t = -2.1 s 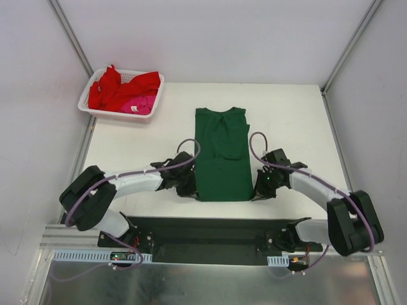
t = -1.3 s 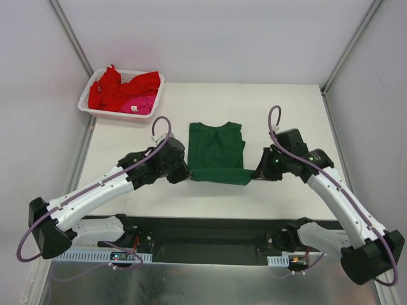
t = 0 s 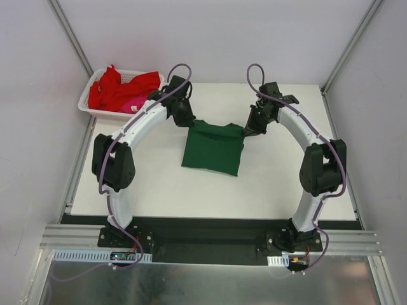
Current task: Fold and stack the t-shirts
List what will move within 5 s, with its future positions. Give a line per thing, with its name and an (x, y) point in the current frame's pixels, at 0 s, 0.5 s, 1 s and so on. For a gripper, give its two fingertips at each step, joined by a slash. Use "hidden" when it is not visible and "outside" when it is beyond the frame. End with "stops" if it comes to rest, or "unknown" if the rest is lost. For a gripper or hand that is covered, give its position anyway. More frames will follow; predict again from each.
green t-shirt: (214, 147) (214, 142) (214, 142) (214, 142) (214, 142) (214, 142) (214, 142) (214, 142) (214, 142) (214, 142) (229, 136)
robot's left gripper: (192, 125)/(193, 125) (184, 121)/(202, 114) (176, 106)/(197, 99) (167, 155)/(187, 150) (163, 159)/(181, 152) (152, 163)/(170, 152) (146, 165)/(163, 153) (149, 164)/(166, 153) stops
robot's right gripper: (243, 135)/(244, 136) (236, 123)/(248, 129) (236, 110)/(249, 117) (216, 148)/(234, 154) (223, 154)/(243, 158) (220, 147)/(240, 153) (200, 138)/(220, 143) (225, 150)/(245, 155) (232, 147)/(247, 153) (233, 148)/(244, 153) (238, 149)/(239, 149)

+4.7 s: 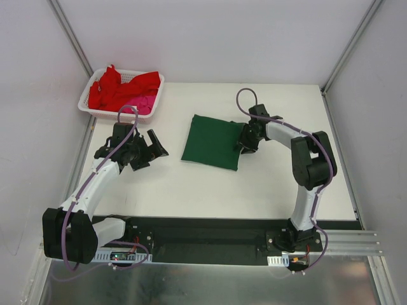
green t-shirt: (214, 142) (243, 131) (271, 119) (292, 112) (295, 111) stops
robot's left gripper: (150, 163)/(167, 153) (149, 162)/(167, 152) (150, 157)/(168, 148) (151, 147)/(169, 138) (150, 146)/(168, 137) (144, 149)/(163, 142) (144, 152)/(163, 144) (143, 152)/(162, 144) (143, 152)/(162, 143) (146, 148)/(165, 139) (145, 147)/(164, 139)
robot's right gripper: (235, 149)/(242, 152) (254, 142)/(254, 142) (294, 119)/(294, 119) (314, 110)/(321, 115) (309, 102)/(325, 113) (273, 124)/(290, 131) (277, 133)/(295, 143) (285, 98)/(301, 112) (265, 120)/(282, 132) (266, 119)/(285, 129) (262, 110)/(279, 119)

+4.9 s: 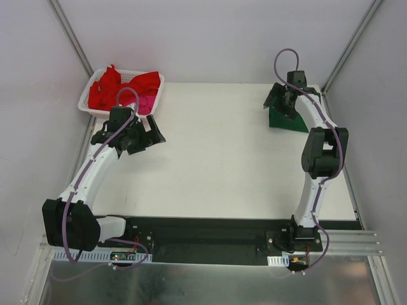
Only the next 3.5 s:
robot's left gripper: (145, 147)/(165, 139) (144, 143)/(163, 135) (144, 143)/(164, 135) (142, 137)/(161, 129) (141, 136)/(161, 129) (141, 138)/(159, 129) (139, 135)/(159, 127) (131, 126)/(153, 123)
robot's right gripper: (265, 108)/(282, 117) (261, 101)/(275, 112) (260, 107)/(275, 116) (272, 115)/(292, 122) (270, 142)/(289, 152) (274, 139)/(294, 151) (275, 139)/(295, 151) (277, 141)/(298, 152)

